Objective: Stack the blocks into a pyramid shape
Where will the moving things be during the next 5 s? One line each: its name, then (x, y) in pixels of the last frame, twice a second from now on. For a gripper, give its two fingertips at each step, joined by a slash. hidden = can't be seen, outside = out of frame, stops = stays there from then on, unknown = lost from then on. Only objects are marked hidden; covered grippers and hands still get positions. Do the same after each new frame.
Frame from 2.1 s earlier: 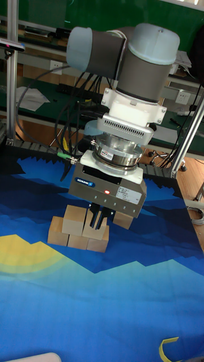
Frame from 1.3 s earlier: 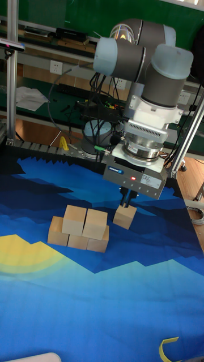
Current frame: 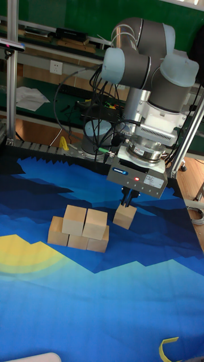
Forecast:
robot gripper: (122, 205)/(127, 206) (122, 219)/(127, 221) (121, 227)/(127, 229) (122, 225)/(127, 226) (122, 223)/(126, 224) (121, 221)/(128, 224) (120, 220)/(131, 223) (116, 213)/(139, 221) (115, 206)/(140, 215) (115, 206)/(138, 214) (116, 210)/(137, 217)

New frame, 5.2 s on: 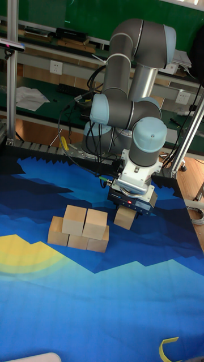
wooden cube block: (125, 217) (125, 217) (125, 217) (126, 211) (128, 203) (125, 196) (118, 193) (111, 191) (109, 193) (107, 194) (107, 194)
robot gripper: (116, 211)/(136, 218) (116, 211)/(136, 218) (117, 210)/(136, 218) (117, 205)/(137, 212) (117, 196)/(139, 202) (114, 190)/(138, 195) (107, 187)/(130, 193) (100, 185)/(123, 191) (98, 187)/(122, 193) (96, 188)/(120, 194) (96, 188)/(120, 194)

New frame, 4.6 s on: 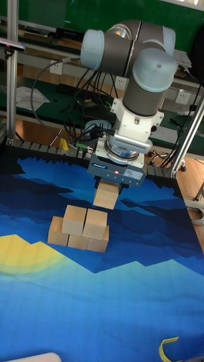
wooden cube block: (106, 194) (107, 194) (107, 193) (107, 194) (104, 195) (101, 196) (100, 198) (101, 200) (102, 202) (103, 206) (104, 209)
robot gripper: (95, 188)/(120, 194) (96, 188)/(120, 194) (96, 187)/(121, 194) (95, 188)/(120, 194) (93, 189)/(117, 195) (90, 190)/(115, 197) (89, 191)/(114, 198) (90, 193)/(115, 200) (91, 195)/(116, 202) (92, 199)/(117, 206) (92, 202)/(118, 209)

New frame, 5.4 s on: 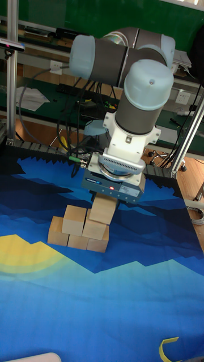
wooden cube block: (103, 209) (99, 207) (95, 206) (92, 205) (91, 206) (89, 207) (88, 208) stops
robot gripper: (92, 201)/(117, 209) (88, 200)/(113, 207) (83, 200)/(109, 205) (80, 199)/(106, 204) (79, 200)/(104, 205) (77, 201)/(103, 206) (76, 201)/(101, 207) (75, 201)/(100, 207) (75, 202)/(101, 207) stops

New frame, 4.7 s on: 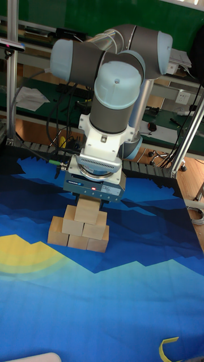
robot gripper: (76, 203)/(101, 208) (76, 203)/(101, 208) (76, 203)/(102, 208) (76, 203)/(102, 208) (76, 203)/(102, 208) (76, 203)/(103, 209) (74, 205)/(106, 211) (80, 193)/(112, 202) (87, 179)/(119, 189) (95, 173)/(123, 183) (108, 175)/(125, 181)

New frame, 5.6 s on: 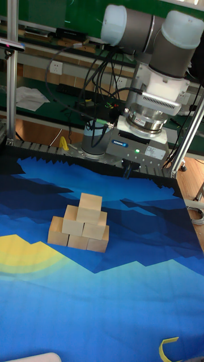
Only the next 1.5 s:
robot gripper: (124, 177)/(127, 178) (125, 185)/(128, 186) (125, 191)/(129, 192) (124, 193)/(129, 194)

